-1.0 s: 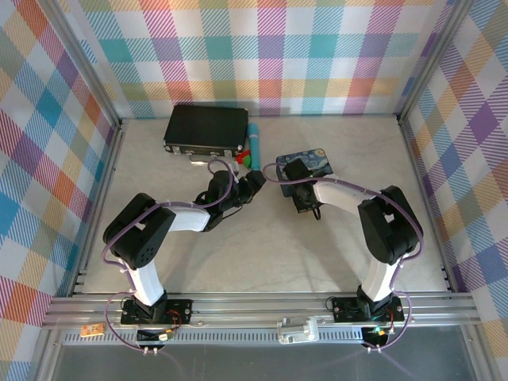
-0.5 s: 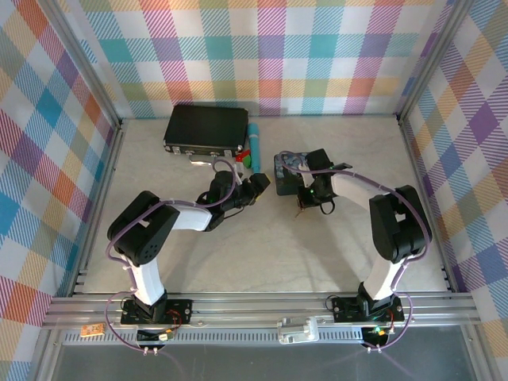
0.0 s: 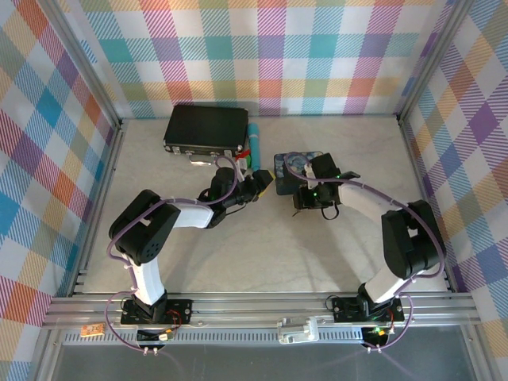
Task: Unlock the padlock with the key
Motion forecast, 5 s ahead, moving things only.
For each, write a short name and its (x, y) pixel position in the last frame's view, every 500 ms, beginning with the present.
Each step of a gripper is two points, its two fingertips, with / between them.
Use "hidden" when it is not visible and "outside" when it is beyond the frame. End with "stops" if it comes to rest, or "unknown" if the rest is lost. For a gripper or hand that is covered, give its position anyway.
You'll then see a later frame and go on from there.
blue Starry Night tin box: (301, 173) (299, 171) (297, 168) (294, 165) (290, 161) (287, 158) (287, 157) (286, 156) stops
small padlock: hidden hidden (296, 183) (292, 180) (285, 176) (279, 173) (277, 172) stops
small keys on a ring: (298, 211) (298, 206) (299, 200) (296, 195) (290, 190) (285, 185) (284, 183) (282, 183) (280, 184) stops
robot's right gripper: (297, 203)/(309, 202) (297, 208)/(302, 208) (302, 199)/(302, 199) (301, 196)/(302, 196) (294, 189)/(294, 189) (287, 184)/(287, 183) (282, 179)/(282, 179) (281, 180)/(281, 180) (279, 181)/(279, 181) (277, 186)/(287, 184) (288, 166)/(306, 170)

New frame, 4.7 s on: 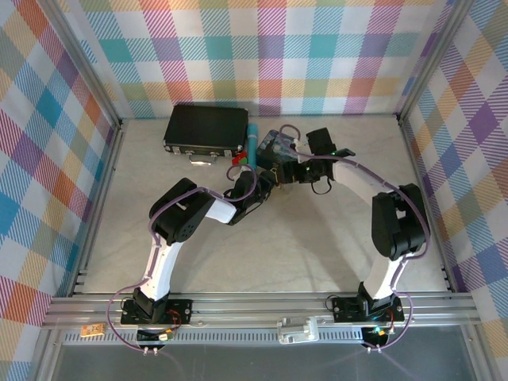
blue Starry Night tin box: (283, 156) (283, 156) (283, 156) (288, 158) (295, 159) (299, 160) stops
small padlock: (274, 174) (274, 175) (274, 175) (276, 174) (274, 176) (269, 179) (262, 195) (252, 219) (252, 214) stops
small keys on a ring: (279, 185) (280, 187) (281, 189) (282, 185) (279, 185) (273, 188) (263, 203) (252, 225) stops
robot's left gripper: (274, 181)/(276, 176) (273, 182)/(276, 178) (273, 182)/(275, 177) (271, 179)/(274, 174) (272, 175)/(275, 170) (266, 175)/(270, 170) (258, 201)/(264, 198) (252, 211)/(258, 211) (236, 198)/(257, 196) (169, 181)/(198, 175) (147, 194)/(174, 188)
robot's right gripper: (279, 178)/(294, 177) (288, 165)/(307, 172) (295, 157)/(310, 166) (304, 163)/(315, 170) (313, 163)/(323, 170) (318, 160)/(334, 168) (319, 171)/(343, 178) (326, 182)/(352, 187) (338, 187)/(365, 190) (339, 182)/(365, 184) (337, 182)/(363, 183)

